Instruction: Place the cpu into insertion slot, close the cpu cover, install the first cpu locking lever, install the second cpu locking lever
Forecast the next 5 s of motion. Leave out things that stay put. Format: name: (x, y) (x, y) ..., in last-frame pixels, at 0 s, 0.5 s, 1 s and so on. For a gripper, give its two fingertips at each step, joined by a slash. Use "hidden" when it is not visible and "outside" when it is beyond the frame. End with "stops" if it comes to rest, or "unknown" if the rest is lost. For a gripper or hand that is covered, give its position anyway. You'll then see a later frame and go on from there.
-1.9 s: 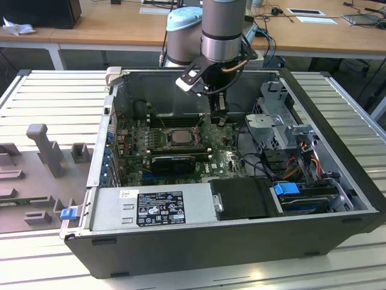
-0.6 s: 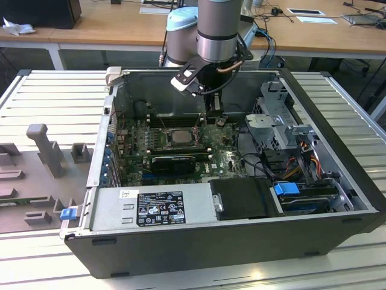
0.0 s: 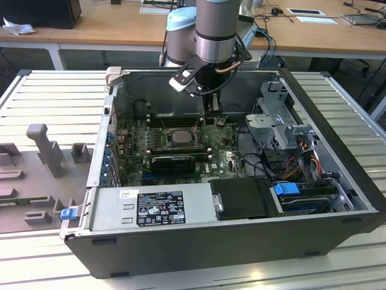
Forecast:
metal CPU cover: (198, 123) (197, 123) (195, 124) (182, 134) stops
wire CPU locking lever: (200, 132) (199, 132) (196, 132) (182, 138) stops
gripper: (209, 125)/(209, 124) (207, 125)/(207, 125) (204, 125)/(204, 125) (201, 126)/(201, 125) (198, 127)/(197, 127) (195, 129)/(195, 129) (193, 129)/(193, 129) (186, 130)/(186, 129) stops

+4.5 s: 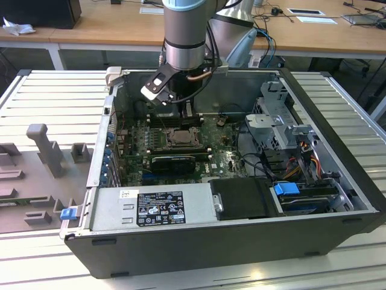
gripper: (185, 130)/(185, 129) (185, 128)/(185, 128) (185, 127)/(185, 127) (185, 126)/(185, 126) (185, 124)/(185, 124) (185, 120)/(185, 119) (186, 115)/(186, 115) stops

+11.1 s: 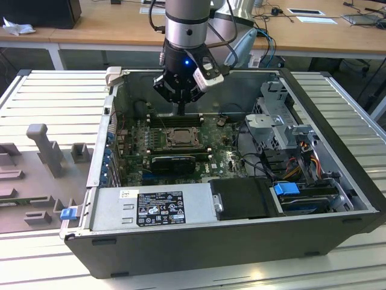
gripper: (181, 115)/(181, 115) (181, 116)/(180, 116) (175, 117)/(175, 117) (175, 118)/(174, 118) (171, 119)/(171, 119) (165, 120)/(165, 120) (159, 121)/(159, 121) (152, 121)/(152, 121) (151, 119)/(151, 119) (151, 117)/(151, 117) (152, 116)/(152, 116)

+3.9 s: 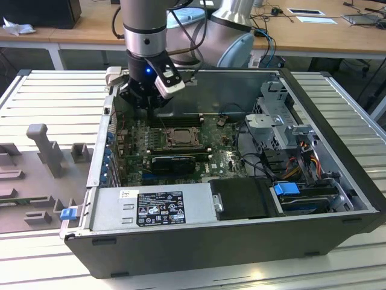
wire CPU locking lever: (160, 119) (160, 119) (161, 119) (162, 119) (162, 119) (163, 118) (165, 118) (175, 121) (179, 123) stops
gripper: (151, 120)/(151, 120) (151, 117)/(151, 117) (152, 116)/(151, 116) (155, 115)/(155, 115) (156, 116)/(156, 116) (157, 116)/(157, 116) (159, 116)/(158, 116) (165, 116)/(165, 116) (174, 116)/(173, 116) (176, 115)/(176, 115) (179, 119)/(178, 119)

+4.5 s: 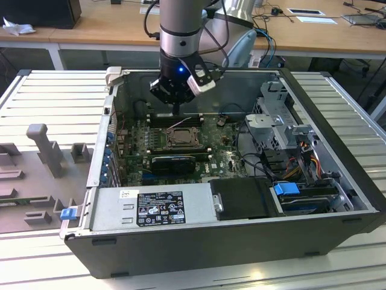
gripper: (176, 115)/(176, 115) (179, 119)/(178, 119) (180, 120)/(180, 120) (182, 120)/(182, 120) (183, 121)/(183, 121) (185, 122)/(185, 122) (186, 123)/(186, 123) (187, 124)/(187, 124) stops

